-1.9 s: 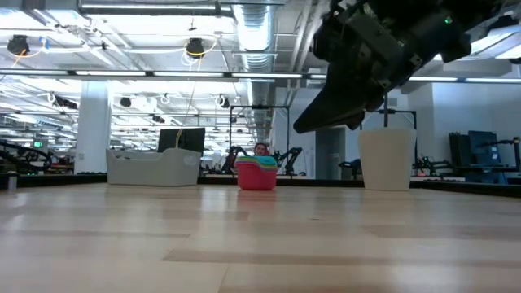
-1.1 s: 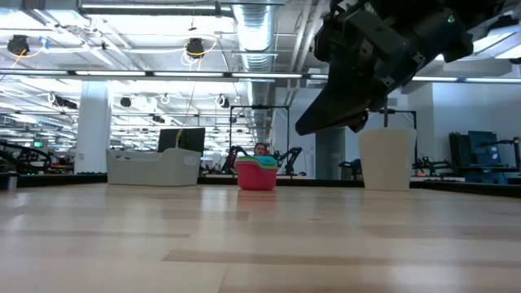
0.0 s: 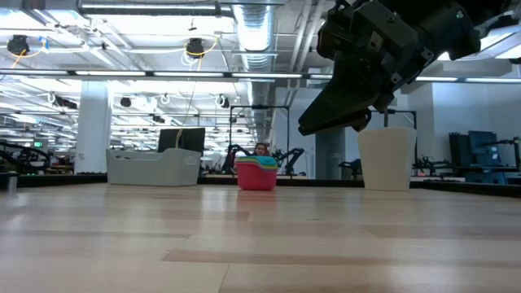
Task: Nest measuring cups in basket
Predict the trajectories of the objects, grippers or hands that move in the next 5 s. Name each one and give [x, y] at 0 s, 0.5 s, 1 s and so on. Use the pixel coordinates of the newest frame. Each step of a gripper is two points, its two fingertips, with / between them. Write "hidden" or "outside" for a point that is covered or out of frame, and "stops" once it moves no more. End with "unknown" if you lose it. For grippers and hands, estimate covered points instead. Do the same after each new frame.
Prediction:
orange measuring cup: hidden hidden [2, 183] [154, 161] [245, 132] [259, 133] [259, 141] [260, 155] [260, 164] stops
robot's left gripper: outside outside outside [138, 154]/[138, 154] [238, 118]/[238, 118] [243, 133]/[243, 133] [244, 142]/[245, 142] [242, 142]/[247, 140] [252, 132]/[263, 128] [299, 75]/[308, 68] [306, 28]/[312, 18]
robot's right gripper: [302, 124]/[303, 132] [310, 125]/[310, 134] [312, 123]/[311, 131] [344, 108]/[344, 111] [349, 119]/[349, 120] [354, 125]/[354, 126] [359, 126]/[359, 127] [359, 127]/[360, 128] [358, 128]/[358, 129] [419, 141]/[418, 143] outside

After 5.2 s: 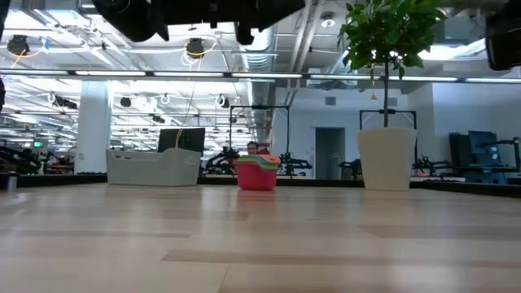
robot's left gripper: [305, 4]/outside [306, 16]/[312, 7] [311, 20]/[317, 11] [312, 24]/[318, 14] [313, 30]/[320, 21] [310, 39]/[317, 31] [308, 45]/[315, 36] [308, 48]/[315, 39] [308, 48]/[315, 39] [306, 53]/[313, 45] [306, 52]/[313, 45]

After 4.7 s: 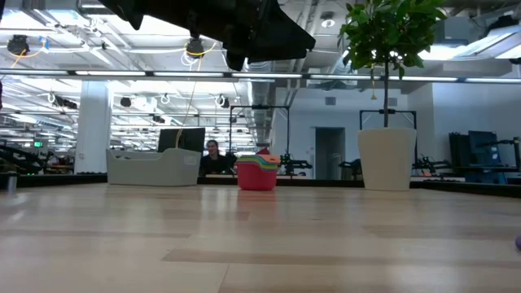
purple measuring cup: [519, 243] hidden [287, 164] [253, 171] [238, 140] [239, 131] [243, 132] [248, 135] [252, 137] [252, 141] [252, 144]
robot's left gripper: [306, 52]/[313, 45] [303, 63]/[309, 56] [256, 58]/[265, 54] [243, 87]/[253, 81] [231, 126]/[241, 117] [225, 136]/[227, 131] [251, 126]/[251, 126] [263, 121]/[263, 121] [267, 135]/[267, 135] [257, 155]/[258, 154] [269, 134]/[274, 124]
robot's right gripper: outside outside [358, 179]/[358, 178] [267, 166]/[266, 166] [259, 138]/[258, 137] [258, 126]/[257, 126] [290, 107]/[289, 97] [343, 89]/[353, 79] [351, 78]/[361, 72] stops

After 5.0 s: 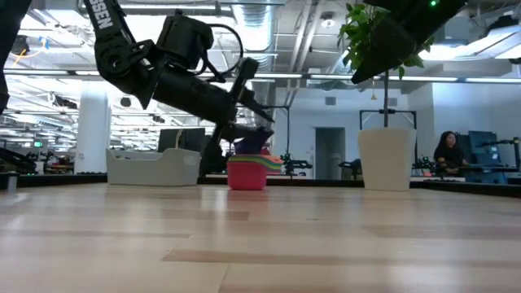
purple measuring cup: [252, 144] [255, 146] [253, 156] stops
robot's left gripper: [269, 134]/[274, 124] [270, 139]/[276, 127] [283, 140]/[290, 128] [268, 114]/[277, 103] [217, 109]/[227, 104] [212, 139]/[227, 131] [216, 156]/[240, 141] [228, 172]/[253, 158] [227, 173]/[243, 166] [229, 170]/[237, 167] [234, 167]/[241, 164]
robot's right gripper: [352, 81]/[362, 75] [349, 80]/[359, 78] [352, 82]/[362, 79] [354, 91]/[364, 87] [296, 106]/[308, 112] [287, 100]/[298, 109] [296, 90]/[307, 100] [302, 99]/[312, 107] [304, 102]/[314, 110] stops

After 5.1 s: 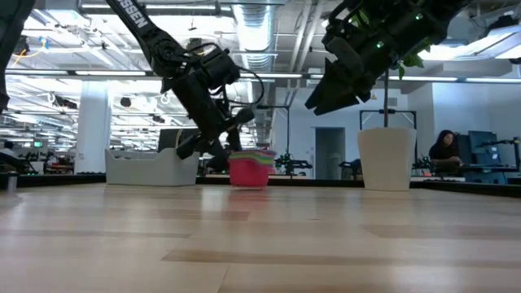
orange measuring cup: [252, 158] [265, 130] [217, 110] [192, 126] [168, 142] [143, 159] [149, 160] stops
purple measuring cup: [252, 154] [265, 125] [219, 106] [194, 122] [169, 138] [144, 155] [149, 156] stops
pink measuring cup with nested colorful cups: [250, 169] [262, 142] [212, 117] [189, 134] [165, 151] [142, 168] [146, 169] stops
robot's left gripper: [236, 165]/[243, 162] [248, 137]/[255, 134] [201, 108]/[208, 106] [151, 117]/[158, 115] [130, 146]/[138, 144] [126, 161]/[134, 158] [140, 153]/[152, 147] [137, 133]/[150, 126] [176, 82]/[185, 71] [185, 42]/[190, 30] [222, 35]/[222, 29]
robot's right gripper: [306, 106]/[316, 113] [311, 112]/[320, 117] [319, 121]/[328, 124] [318, 119]/[327, 122] [314, 115]/[323, 119] [312, 113]/[321, 118] [312, 114]/[322, 118] [312, 113]/[322, 118] [291, 31]/[291, 47] outside/[315, 3] [360, 15]/[351, 40]

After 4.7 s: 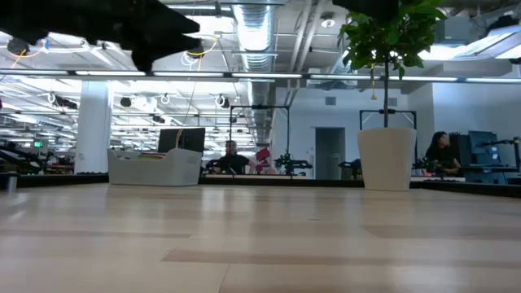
robot's left gripper: [198, 42]/[199, 29] [214, 27]/[214, 26] [172, 46]/[172, 46] [161, 63]/[161, 63] [145, 64]/[145, 64] [142, 70]/[142, 70] [140, 74]/[140, 74] stops
robot's right gripper: outside/[332, 3] [379, 5]/[368, 29] [398, 41]/[391, 53] [409, 51]/[407, 55] [425, 57]/[422, 61] [417, 51]/[415, 53] [403, 81]/[402, 83] stops

